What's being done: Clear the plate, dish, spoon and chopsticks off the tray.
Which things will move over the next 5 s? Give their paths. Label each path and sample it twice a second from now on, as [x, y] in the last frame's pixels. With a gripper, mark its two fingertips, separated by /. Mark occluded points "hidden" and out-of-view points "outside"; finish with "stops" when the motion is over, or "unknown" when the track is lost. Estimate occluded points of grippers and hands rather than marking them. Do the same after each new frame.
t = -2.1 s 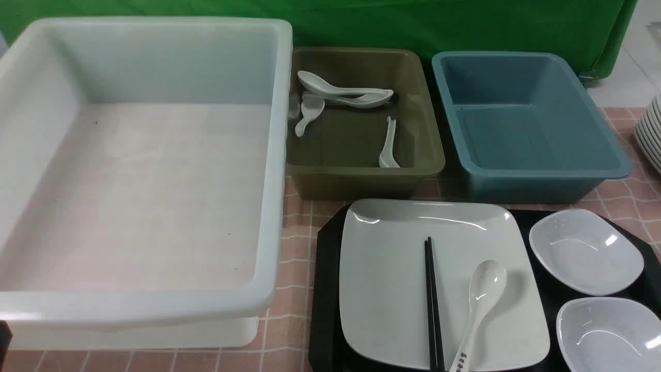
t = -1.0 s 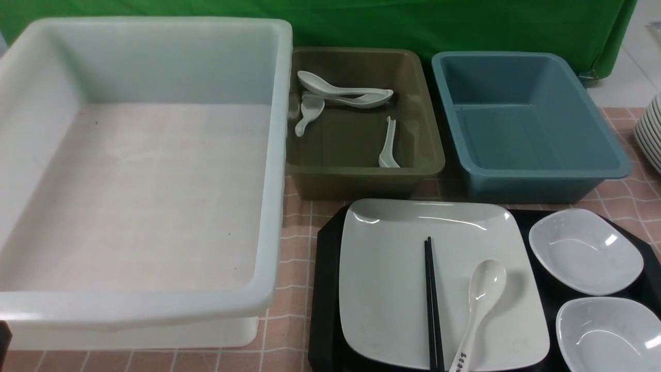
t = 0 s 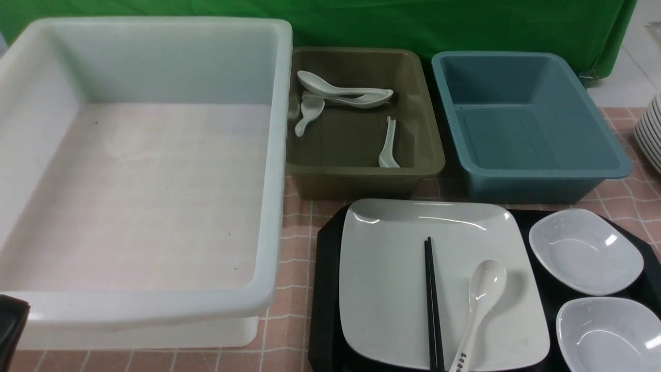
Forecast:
white soup spoon with printed handle: [479, 310] [479, 310] [479, 310] [479, 310] [479, 310] [481, 310] [489, 298] [478, 204] [400, 79] [365, 117] [366, 125]
robot's left gripper: [13, 306]/[13, 305] [61, 261]/[62, 261] [296, 264]/[297, 263] [408, 302]/[426, 305] [458, 274]/[485, 278] [479, 264]/[501, 271] [486, 270]/[501, 274] [492, 163]/[495, 163] [359, 25]/[362, 24] [336, 73]/[360, 64] outside

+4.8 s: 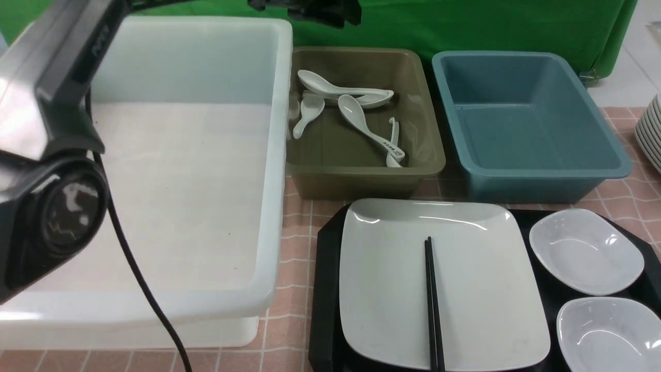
pair of black chopsticks: [434, 308] [434, 308] [434, 308] [434, 308] [434, 308] [434, 308] [428, 308] [450, 293] [491, 210] [507, 179] [522, 147]
robot's left gripper: [346, 22]/[357, 18] [483, 160]/[484, 160] [319, 195]/[319, 195] [295, 179]/[296, 179] [297, 172]/[299, 172] [298, 167]/[302, 168] [300, 164]/[304, 165] [303, 164]/[310, 165] [307, 164]/[316, 165] [318, 165]/[329, 165] [330, 166]/[344, 164]
robot's right gripper: outside outside [605, 336]/[607, 336] [429, 330]/[455, 317] [421, 303]/[455, 300] [406, 323]/[443, 321] [407, 330]/[444, 328] [426, 325]/[441, 323] [502, 104]/[516, 106] [503, 68]/[517, 71] [544, 99]/[548, 99]

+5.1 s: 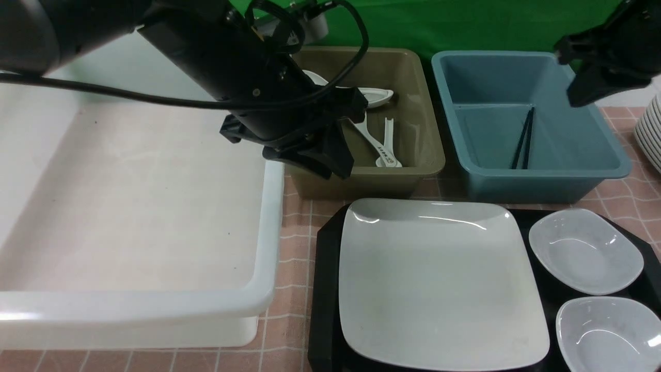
small white dish: [613, 342] [613, 342] [613, 342] [613, 342] [655, 295] [393, 206] [189, 147] [209, 205] [210, 231] [205, 228] [201, 226]
large white square plate: [440, 285] [440, 285] [440, 285] [440, 285] [452, 291] stops
robot's left gripper: [332, 169]/[345, 168] [332, 170]/[346, 169] [334, 158]/[349, 157] [333, 157]/[349, 157] [310, 95]/[327, 97] [83, 1]/outside outside outside outside outside outside
robot's right gripper: [574, 98]/[577, 98] [658, 315]/outside outside outside [641, 356]/[649, 351] [493, 171]/[499, 166] [163, 181]/[167, 174] [197, 227]/[200, 215] [197, 219]/[207, 191] outside [637, 256]/[646, 252]

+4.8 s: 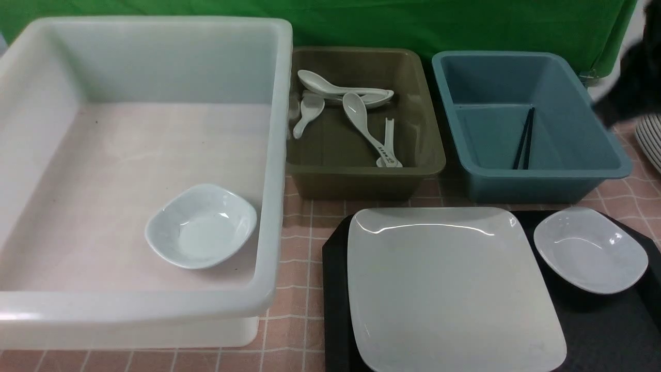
small white dish: [591, 250] [595, 251] [599, 252] [570, 230] [411, 122] [295, 84] [246, 151] [197, 218] [193, 223] stops
robot's left gripper: outside outside outside [117, 5]/outside [130, 17]/[148, 12] [67, 24]/[88, 21] [22, 29]/[44, 23] [23, 29]/[45, 23] [40, 23]/[61, 16] [223, 42]/[242, 37] [381, 205]/[401, 210]
robot's right gripper: [617, 113]/[620, 111] [569, 267]/[602, 243] [564, 302]/[590, 273] [583, 289]/[593, 277] [548, 182]/[554, 178] [209, 161]/[212, 153] [185, 220]/[187, 214] [192, 234]/[200, 203] [245, 129]/[256, 104] outside outside

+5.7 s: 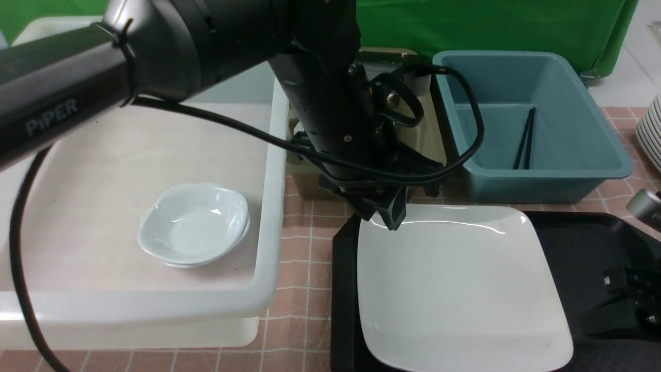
large white square plate: [461, 288] [461, 288] [461, 288] [523, 303] [534, 303] [541, 302] [557, 301] [560, 299] [551, 292] [551, 260] [553, 196]
robot's left gripper: [376, 211]/[398, 218] [369, 208]/[391, 216] [374, 201]/[396, 208] [370, 217]/[391, 224] [410, 278]/[443, 286] [426, 293]/[472, 298] [455, 291]/[465, 292] [465, 290]/[479, 290] [474, 289]/[488, 288] [466, 246]/[474, 244] [473, 189]/[478, 187]
robot's right gripper: [590, 329]/[595, 331] [566, 329]/[591, 341] [559, 333]/[569, 339] [627, 347]/[638, 351] [640, 350]/[651, 354] [641, 350]/[651, 355] [658, 357]/outside [659, 359]/outside [651, 358]/outside [642, 321]/[654, 325] [630, 262]/outside

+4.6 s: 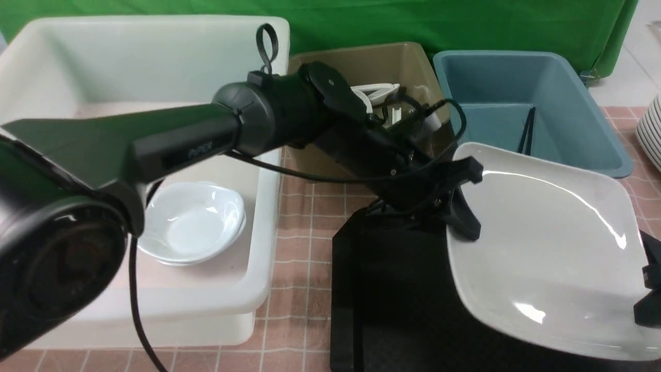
white soup spoon with printed handle: [372, 122] hidden [368, 136] stops
small white dish: [193, 224] [194, 226] [194, 226] [194, 226] [194, 226] [195, 228] [200, 236] stops
large white square plate: [552, 251] [553, 180] [483, 81] [265, 29] [99, 73] [112, 98] [134, 123] [131, 121] [128, 145] stops
robot's left gripper: [471, 237]/[478, 234] [475, 180]/[480, 178] [421, 78]/[426, 75] outside [20, 69]/[25, 67] [50, 98]/[54, 97] [67, 125]/[72, 124] [30, 103]/[53, 107] [31, 103]/[38, 104] [32, 39]/[32, 39] [62, 4]/[62, 4]
robot's right gripper: [638, 311]/outside [635, 256]/outside [659, 215]/outside outside [639, 251]/[641, 252] [626, 257]/[629, 257] [625, 259]/[629, 259] [625, 259]/[630, 259] [624, 258]/[631, 258] outside outside

